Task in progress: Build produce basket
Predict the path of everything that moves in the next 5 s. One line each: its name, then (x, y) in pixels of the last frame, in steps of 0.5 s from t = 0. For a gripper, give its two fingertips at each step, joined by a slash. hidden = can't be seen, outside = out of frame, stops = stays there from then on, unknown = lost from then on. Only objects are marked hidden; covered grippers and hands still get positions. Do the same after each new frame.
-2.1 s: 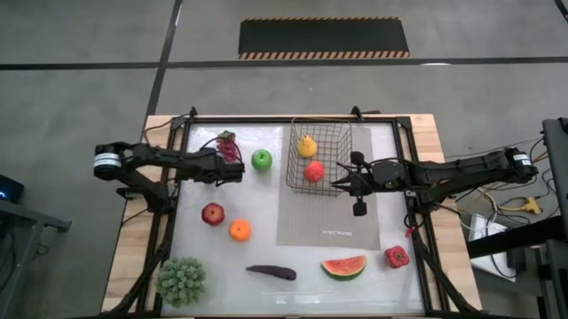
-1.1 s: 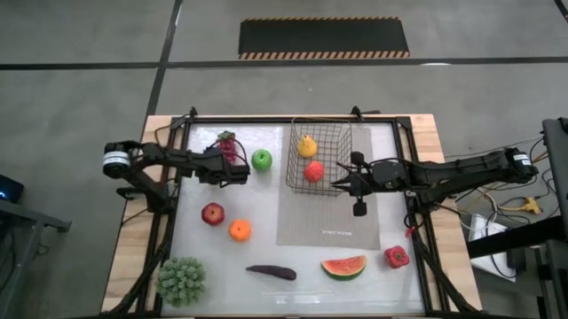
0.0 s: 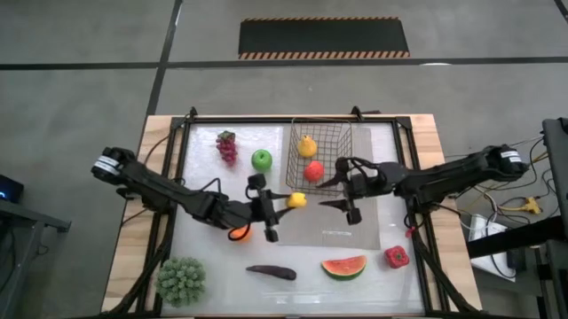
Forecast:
yellow lemon: (296, 200) (303, 197) (303, 198) (316, 184) hidden hidden (329, 153) stops
robot's left gripper: (293, 196)/(295, 204) (299, 192)/(302, 200) (299, 191)/(303, 204) (288, 185)/(292, 202) (285, 185)/(289, 201) (283, 180)/(289, 196) (279, 185)/(285, 199) (268, 193)/(275, 206) (226, 209)/(227, 224) (215, 208)/(217, 223) (214, 209)/(217, 226)
robot's right gripper: (319, 201)/(316, 187) (308, 207)/(303, 189) (306, 201)/(304, 194) (312, 184)/(313, 178) (329, 147)/(334, 142) (326, 150)/(334, 142) (327, 153)/(333, 145) (326, 179)/(329, 168) (325, 189)/(328, 178) stops

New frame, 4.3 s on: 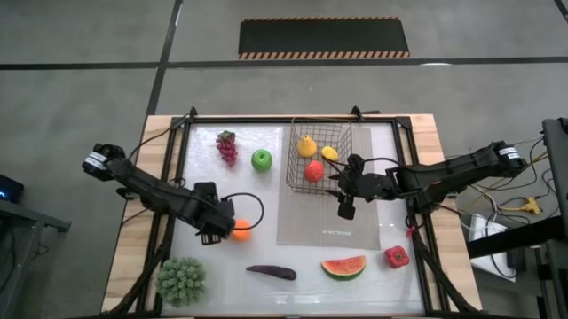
dark red apple: hidden hidden hidden hidden hidden hidden hidden (272, 194) (300, 179) (329, 165) (333, 164)
robot's left gripper: (218, 209)/(219, 224) (215, 210)/(217, 225) (212, 208)/(217, 231) (211, 206)/(213, 228) (212, 208)/(214, 226) (214, 210)/(216, 226) (230, 203)/(234, 220) (265, 187)/(270, 204) (304, 166)/(308, 183) (322, 157)/(327, 172) (326, 158)/(332, 171)
robot's right gripper: (325, 190)/(328, 179) (324, 190)/(327, 179) (325, 190)/(327, 179) (325, 190)/(328, 180) (325, 190)/(328, 180) (325, 190)/(328, 180) (329, 191)/(332, 180) (340, 192)/(342, 181) (347, 199)/(346, 187) (357, 195)/(356, 183) (359, 192)/(359, 180)

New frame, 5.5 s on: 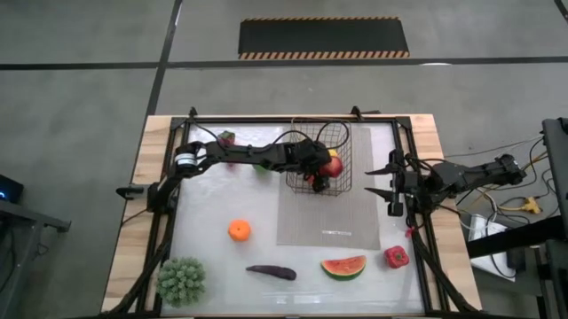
robot's left gripper: (324, 160)/(330, 174) (324, 159)/(330, 175) (325, 156)/(330, 174) (317, 179)/(317, 201) (292, 165)/(294, 188) (281, 161)/(284, 183) stops
robot's right gripper: (359, 191)/(359, 178) (359, 191)/(359, 179) (358, 189)/(359, 177) (345, 180)/(345, 180) (330, 157)/(330, 157) (325, 139)/(325, 139) (328, 147)/(328, 147) (328, 145)/(328, 145) (325, 147)/(325, 147) (327, 160)/(327, 160) (324, 171)/(324, 171)

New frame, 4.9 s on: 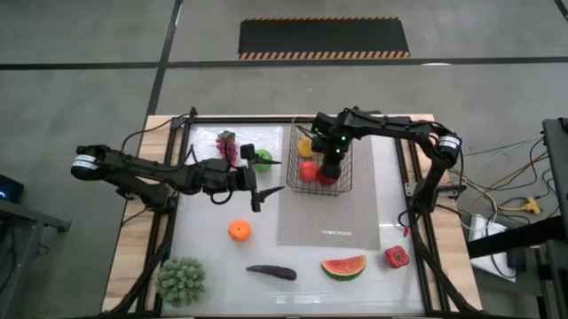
robot's left gripper: (281, 163)/(284, 184) (281, 163)/(284, 185) (281, 163)/(284, 185) (281, 163)/(284, 185) (281, 161)/(285, 181) (267, 154)/(273, 171) (264, 150)/(269, 166) (263, 148)/(268, 164) (260, 148)/(265, 167) stops
robot's right gripper: (325, 168)/(325, 168) (320, 177)/(320, 177) (318, 171)/(318, 171) (322, 169)/(322, 169) (324, 183)/(324, 183) (328, 185)/(328, 185) stops

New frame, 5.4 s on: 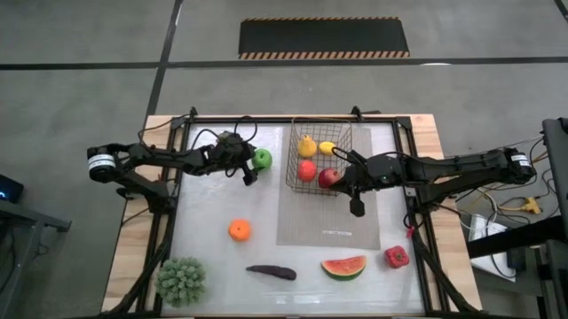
green apple: (262, 159) (263, 160) (266, 159) (266, 165) (273, 176) (286, 185) (292, 187) (293, 187) (296, 188) (310, 168) (322, 153)
robot's left gripper: (258, 148)/(265, 165) (259, 150)/(267, 167) (262, 151)/(270, 167) (258, 152)/(265, 166) (268, 167)/(273, 185) (284, 177)/(288, 196) (288, 178)/(292, 196) (290, 177)/(294, 197) (291, 172)/(296, 194) (286, 164)/(291, 188) (288, 164)/(293, 188)
robot's right gripper: (328, 187)/(328, 187) (328, 187)/(328, 187) (328, 188)/(328, 188) (327, 187)/(327, 187) (308, 186)/(308, 178) (294, 186)/(293, 177) (289, 187)/(289, 181) (289, 186)/(289, 186) (290, 186)/(290, 186) (308, 152)/(308, 152) (319, 144)/(319, 144)

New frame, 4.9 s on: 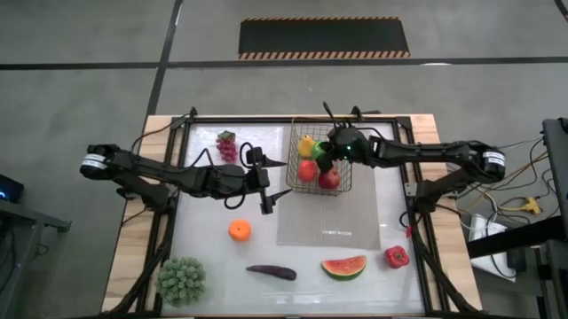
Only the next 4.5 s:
orange: (240, 230) (240, 230) (240, 230) (240, 230) (240, 230) hidden hidden (253, 229) (271, 217) (277, 214)
robot's left gripper: (288, 164)/(293, 188) (288, 164)/(293, 188) (288, 164)/(293, 188) (284, 174)/(289, 197) (266, 203)/(270, 224) (241, 225)/(243, 246) (239, 224)/(241, 244) (242, 227)/(244, 241) (269, 209)/(269, 225) (271, 206)/(271, 221)
robot's right gripper: (320, 143)/(320, 143) (315, 146)/(315, 146) (314, 147)/(317, 144) (323, 150)/(325, 147) (330, 187)/(330, 184) (327, 190)/(327, 188) (327, 191)/(327, 188) (327, 191)/(327, 188) (316, 205)/(315, 193) (309, 214)/(309, 195)

